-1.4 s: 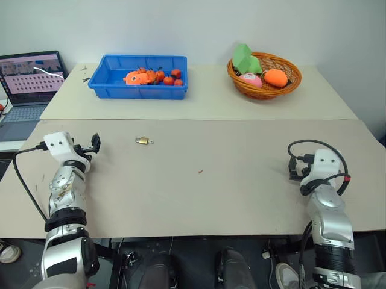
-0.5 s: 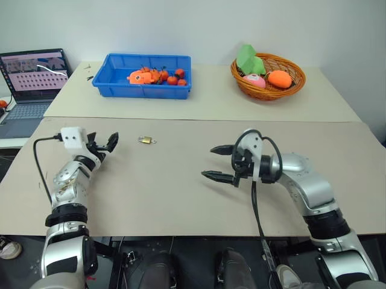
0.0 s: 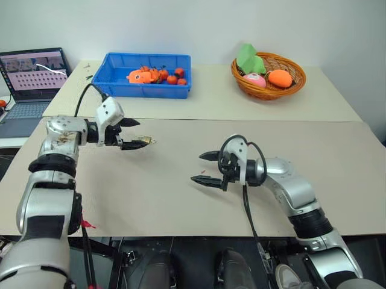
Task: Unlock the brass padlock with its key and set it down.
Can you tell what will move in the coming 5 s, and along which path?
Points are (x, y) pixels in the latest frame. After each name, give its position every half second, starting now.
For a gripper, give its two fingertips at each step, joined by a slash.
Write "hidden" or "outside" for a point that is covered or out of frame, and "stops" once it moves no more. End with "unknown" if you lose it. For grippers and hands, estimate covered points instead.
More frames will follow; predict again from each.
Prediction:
brass padlock with key: (147, 140) (148, 140) (149, 141) (151, 140) (150, 145) (138, 165) (135, 185) stops
left gripper: (141, 123)/(149, 143) (143, 130)/(149, 144) (145, 137)/(149, 145) (147, 142)/(149, 145) (147, 146)/(148, 149) (135, 165)/(136, 169) (130, 181)/(129, 193) (139, 176)/(138, 193) stops
right gripper: (191, 178)/(199, 157) (199, 177)/(211, 157) (207, 175)/(223, 158) (215, 173)/(233, 159) (211, 170)/(229, 156) (207, 167)/(224, 153) (203, 166)/(220, 151) (202, 165)/(219, 151) (202, 164)/(219, 151) (188, 181)/(197, 157) (186, 183)/(194, 159)

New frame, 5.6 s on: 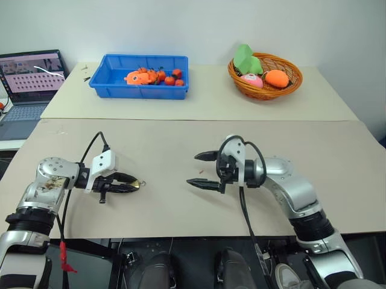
brass padlock with key: (134, 184) (138, 172) (150, 154) (157, 150) (158, 153) (157, 158) (158, 158) stops
left gripper: (138, 180)/(139, 188) (142, 169)/(142, 176) (153, 149)/(154, 159) (161, 146)/(162, 155) (162, 149)/(163, 159) (162, 153)/(162, 163) (163, 154)/(163, 164) stops
right gripper: (186, 181)/(194, 157) (193, 169)/(203, 143) (183, 160)/(185, 132) (173, 163)/(169, 140) (173, 164)/(169, 143) (174, 164)/(169, 144) (172, 162)/(169, 147) (171, 160)/(169, 150) (171, 161)/(169, 151) (171, 162)/(169, 153) (171, 161)/(169, 156)

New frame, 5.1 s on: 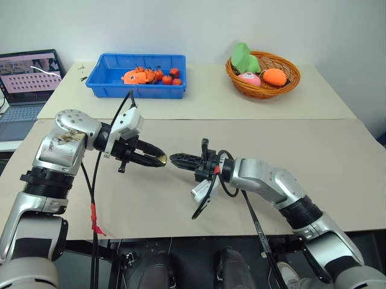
brass padlock with key: (161, 159) (160, 158) (159, 158) (159, 157) (160, 158) (160, 158) (158, 158) (157, 158) (156, 159) (164, 151) (169, 148)
left gripper: (166, 155)/(165, 165) (164, 154)/(164, 164) (163, 154)/(163, 164) (164, 153)/(164, 163) (164, 154)/(165, 164) (164, 153)/(164, 163) (164, 153)/(164, 163) (164, 151)/(164, 165) (167, 147)/(164, 170) (152, 149)/(152, 159) (156, 159)/(156, 161)
right gripper: (171, 160)/(169, 157) (168, 160)/(168, 157) (166, 160)/(166, 158) (169, 160)/(167, 148) (171, 161)/(168, 152) (165, 162)/(163, 154) (161, 160)/(159, 155) (160, 160)/(158, 156) (159, 160)/(157, 156) (167, 153)/(166, 149) (172, 151)/(171, 146)

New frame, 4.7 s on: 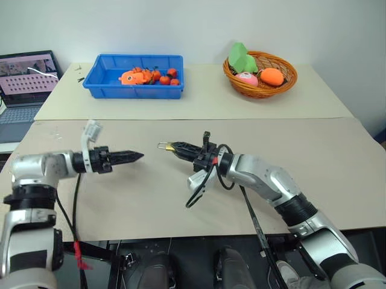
brass padlock with key: (169, 146) (168, 150) (167, 154) (165, 156) (166, 157) (168, 154) (170, 152) (173, 143) (177, 145) (180, 145) (179, 141)
left gripper: (144, 154)/(144, 156) (165, 163)/(165, 164) (163, 158)/(163, 159) (162, 155)/(162, 157) (163, 154)/(163, 156) (164, 152)/(164, 154) (164, 152)/(164, 154) (174, 158)/(174, 160) (177, 156)/(177, 157) (180, 154)/(180, 155) (178, 149)/(178, 151)
right gripper: (172, 149)/(171, 144) (171, 152)/(171, 148) (170, 156)/(169, 151) (168, 159)/(167, 154) (169, 159)/(168, 154) (171, 155)/(170, 151) (173, 152)/(172, 148) (176, 144)/(175, 140) (179, 147)/(179, 142) (182, 146)/(182, 142) (181, 143)/(181, 138)

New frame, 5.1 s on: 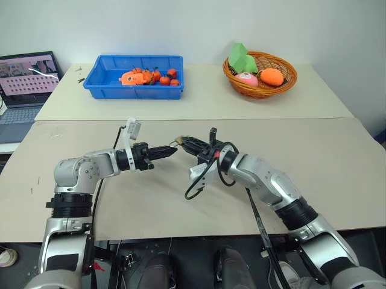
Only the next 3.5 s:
brass padlock with key: (179, 141) (182, 142) (182, 146) (184, 149) (186, 153) (193, 165) (196, 173) (198, 174)
left gripper: (178, 148)/(178, 150) (180, 146)/(180, 148) (181, 145)/(181, 147) (182, 146)/(182, 147) (173, 144)/(173, 146) (167, 167)/(167, 169) (170, 174)/(170, 176) (170, 174)/(170, 176)
right gripper: (181, 143)/(181, 138) (184, 144)/(183, 140) (185, 149)/(184, 144) (186, 152)/(186, 147) (189, 155)/(189, 150) (194, 166)/(194, 163) (197, 176)/(199, 169) (200, 185)/(204, 163)

